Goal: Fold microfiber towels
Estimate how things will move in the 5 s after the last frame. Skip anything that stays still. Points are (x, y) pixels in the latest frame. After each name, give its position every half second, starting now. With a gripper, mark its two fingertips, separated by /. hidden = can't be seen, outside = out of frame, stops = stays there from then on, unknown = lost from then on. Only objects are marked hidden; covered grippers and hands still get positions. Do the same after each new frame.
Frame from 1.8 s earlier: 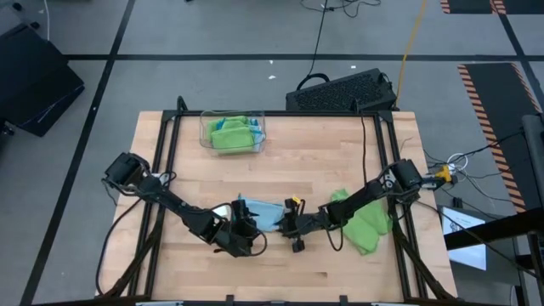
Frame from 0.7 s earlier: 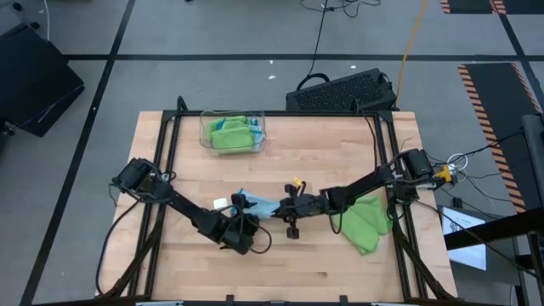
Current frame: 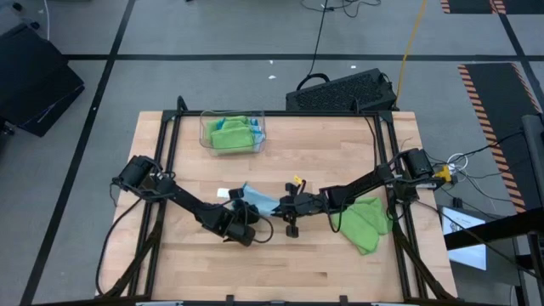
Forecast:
light blue microfiber towel: (257, 200) (253, 196) (245, 165) (237, 135) (235, 127) (235, 124) (234, 126) (233, 129) (235, 130) (238, 130) (241, 130)
robot's left gripper: (254, 205)/(254, 206) (250, 192)/(250, 193) (236, 165)/(236, 166) (231, 122)/(231, 122) (229, 116)/(229, 116) (229, 116)/(229, 116) (227, 119)/(227, 119) (226, 121)/(227, 122) (236, 123)/(237, 124) (238, 123)/(238, 123) (235, 126)/(236, 127)
robot's right gripper: (271, 214)/(271, 212) (283, 211)/(283, 202) (287, 209)/(287, 200) (275, 180)/(277, 171) (243, 150)/(245, 145) (239, 132)/(241, 129) (252, 137)/(255, 133) (258, 147)/(262, 132) (249, 140)/(257, 124) (247, 141)/(253, 127) (258, 131)/(258, 130)

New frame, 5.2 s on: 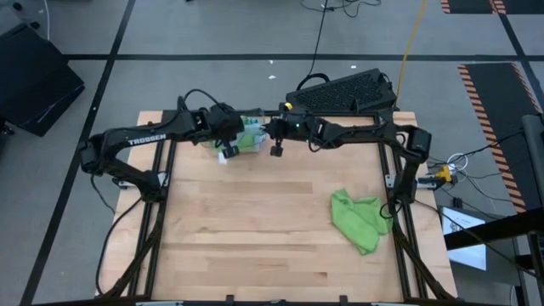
light blue microfiber towel: (243, 130) (244, 124) (243, 125) (243, 125) (243, 126) (241, 128) (239, 134) (237, 136) (237, 137) stops
robot's left gripper: (236, 129)/(237, 131) (230, 114)/(231, 116) (233, 125)/(233, 127) (230, 128)/(231, 132) (220, 118)/(220, 118) (215, 120)/(215, 121) (217, 134)/(218, 135) (222, 139)/(223, 144) (223, 142)/(224, 147) (220, 140)/(222, 148) (216, 138)/(217, 146)
robot's right gripper: (260, 126)/(261, 126) (260, 114)/(261, 114) (261, 116)/(261, 116) (261, 117)/(261, 116) (257, 121)/(257, 121) (255, 122)/(255, 122) (255, 126)/(255, 122) (257, 126)/(258, 119) (259, 130)/(260, 119) (267, 129)/(268, 116) (272, 136)/(273, 124)

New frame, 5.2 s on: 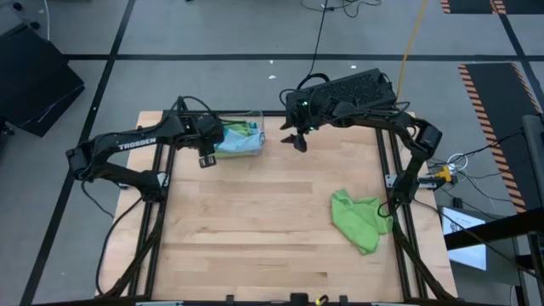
light blue microfiber towel: (237, 141) (238, 142) (241, 141) (243, 137) (245, 131) (237, 118) (219, 104) (223, 107) (225, 121) (225, 132) (226, 136)
robot's left gripper: (210, 140)/(211, 147) (237, 138)/(239, 145) (251, 137)/(254, 151) (251, 138)/(252, 143) (241, 121)/(241, 121) (230, 110)/(230, 111) (211, 91)/(211, 92) (217, 101)/(218, 102) (227, 113)/(228, 114) (237, 125)/(240, 130) (244, 132)/(248, 142)
robot's right gripper: (280, 141)/(280, 130) (299, 161)/(300, 148) (307, 167)/(309, 154) stops

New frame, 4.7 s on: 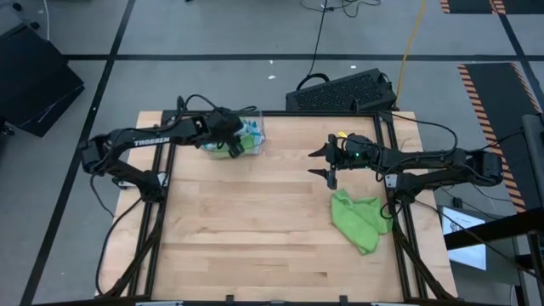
robot's left gripper: (236, 127)/(241, 135) (244, 132)/(249, 142) (241, 131)/(244, 136) (235, 119)/(239, 123) (237, 125)/(240, 129) (237, 125)/(240, 128) (247, 141)/(249, 146) (252, 174)/(255, 180) (251, 196)/(253, 202) (254, 200)/(257, 206) (255, 199)/(257, 205)
robot's right gripper: (307, 169)/(308, 156) (307, 169)/(308, 156) (307, 169)/(308, 156) (307, 169)/(308, 156) (307, 168)/(308, 155) (308, 171)/(310, 159) (330, 194)/(332, 183) (336, 203)/(339, 191) (339, 205)/(343, 193) (344, 207)/(346, 197) (328, 207)/(328, 206)

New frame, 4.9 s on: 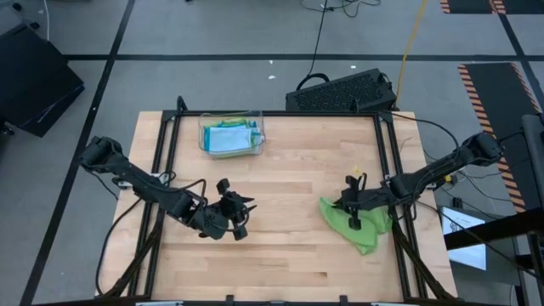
green microfiber towel: (357, 222) (334, 221) (324, 222) (323, 223) (323, 223) (323, 224) (317, 224) (306, 219) (299, 214) stops
robot's left gripper: (255, 199)/(257, 205) (258, 195)/(260, 200) (272, 198)/(275, 204) (291, 202)/(293, 216) (304, 203)/(305, 218) (315, 220)/(316, 225) (308, 220)/(308, 221) (297, 211)/(297, 211) (290, 201)/(291, 202) (288, 206)/(288, 206) (288, 205)/(288, 207)
robot's right gripper: (332, 207)/(332, 206) (321, 209)/(321, 209) (319, 207)/(319, 207) (320, 219)/(319, 218) (320, 223)/(319, 222) (318, 222)/(318, 221) (320, 220)/(319, 214) (321, 224)/(319, 213) (319, 218)/(318, 212) (308, 226)/(307, 219) (298, 232)/(296, 219)

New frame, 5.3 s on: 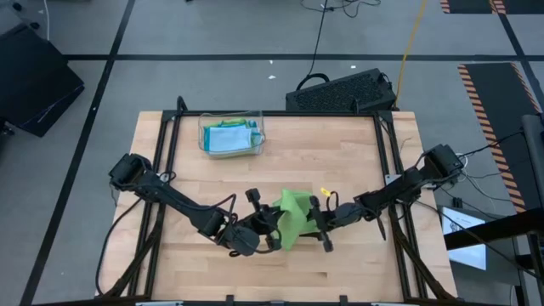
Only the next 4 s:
green microfiber towel: (294, 216) (294, 215) (299, 214) (305, 213) (307, 210) (310, 208) stops
robot's left gripper: (288, 206)/(288, 206) (277, 196)/(277, 197) (281, 205)/(285, 217) (282, 218)/(284, 234) (283, 203)/(287, 217) (290, 213)/(290, 227) (298, 214)/(297, 227) (297, 213)/(297, 220) (300, 213)/(299, 221)
robot's right gripper: (298, 236)/(296, 226) (302, 236)/(302, 235) (319, 220)/(319, 219) (330, 203)/(330, 202) (330, 193)/(330, 193) (332, 186)/(332, 185) stops

